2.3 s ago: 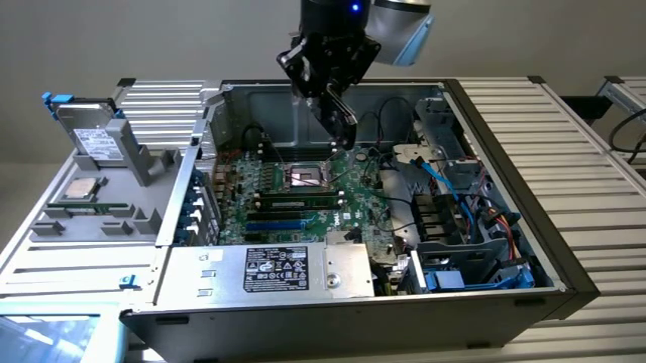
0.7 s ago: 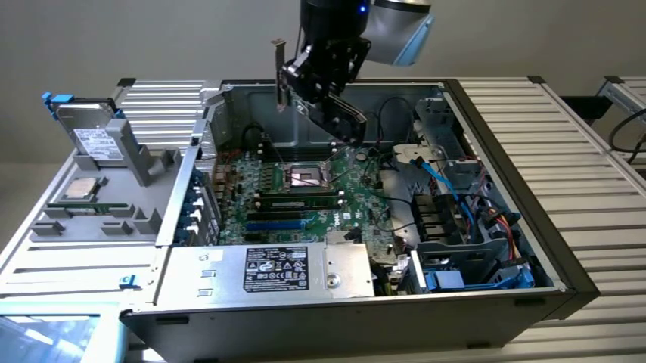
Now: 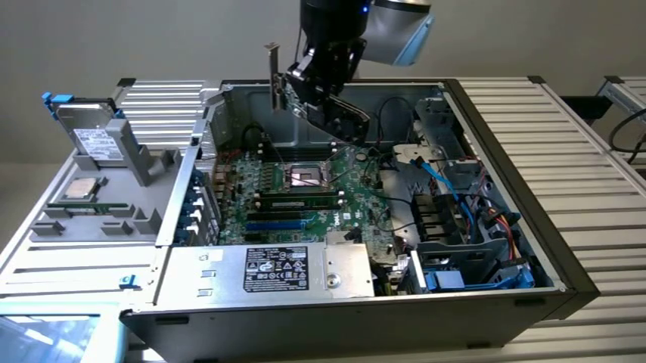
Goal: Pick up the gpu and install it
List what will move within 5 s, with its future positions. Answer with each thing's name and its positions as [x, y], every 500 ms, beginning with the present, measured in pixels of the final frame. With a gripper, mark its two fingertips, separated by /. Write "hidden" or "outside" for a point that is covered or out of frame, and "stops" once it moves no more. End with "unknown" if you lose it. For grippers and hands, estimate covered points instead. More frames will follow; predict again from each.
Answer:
graphics card: [322, 113] [321, 114] [319, 114] [317, 115] [316, 116] [315, 117] [314, 118] [314, 119] [314, 121] [312, 123] [311, 126]
gripper: [328, 114]/[320, 120] [327, 115]/[320, 122] [326, 116]/[320, 123] [325, 117]/[320, 125] [324, 119]/[321, 126] [323, 120]/[321, 128] [323, 122]/[322, 130] [323, 123]/[322, 131] [323, 124]/[323, 132] [323, 126]/[322, 134] [321, 129]/[321, 137]

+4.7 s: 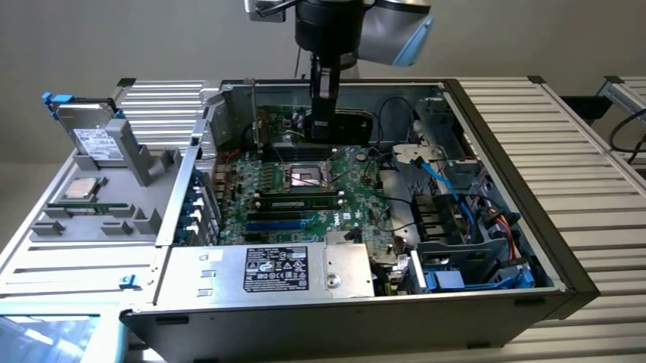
graphics card: [312, 124] [311, 127] [309, 131] [306, 134] [305, 137] [305, 139] [305, 141] [305, 143] [305, 144] [300, 148] [295, 152]
gripper: [322, 128]/[321, 136] [321, 130]/[321, 139] [318, 134]/[318, 142] [315, 137]/[315, 145] [314, 139]/[314, 148] [313, 142]/[313, 150] [314, 145]/[314, 154] [314, 147]/[314, 156] [314, 147]/[314, 156] [313, 150]/[313, 159] [305, 152]/[304, 161]

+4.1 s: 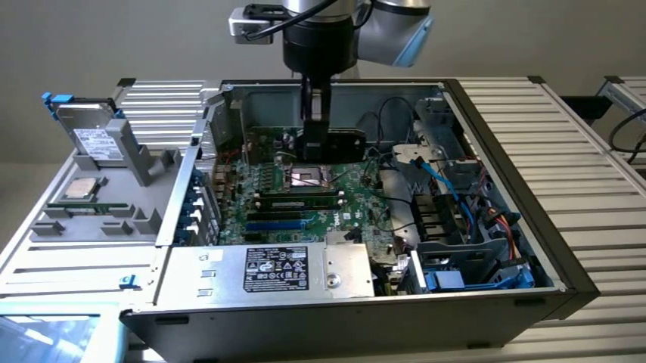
graphics card: [305, 144] [299, 149] [294, 153] [288, 158] [283, 162] [281, 169] [281, 176] [280, 183] [280, 190] [278, 195] [274, 198]
gripper: [314, 147]/[314, 156] [312, 150]/[312, 159] [302, 153]/[302, 161] [294, 157]/[293, 165] [293, 164]/[292, 173] [293, 173]/[292, 182] [292, 179]/[291, 188] [292, 184]/[292, 193] [292, 190]/[292, 199] [291, 196]/[290, 206] [287, 199]/[286, 208]

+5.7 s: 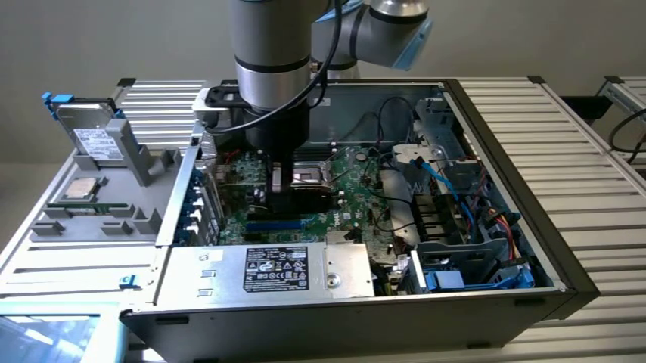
graphics card: [271, 199] [269, 201] [267, 203] [264, 204] [262, 205] stops

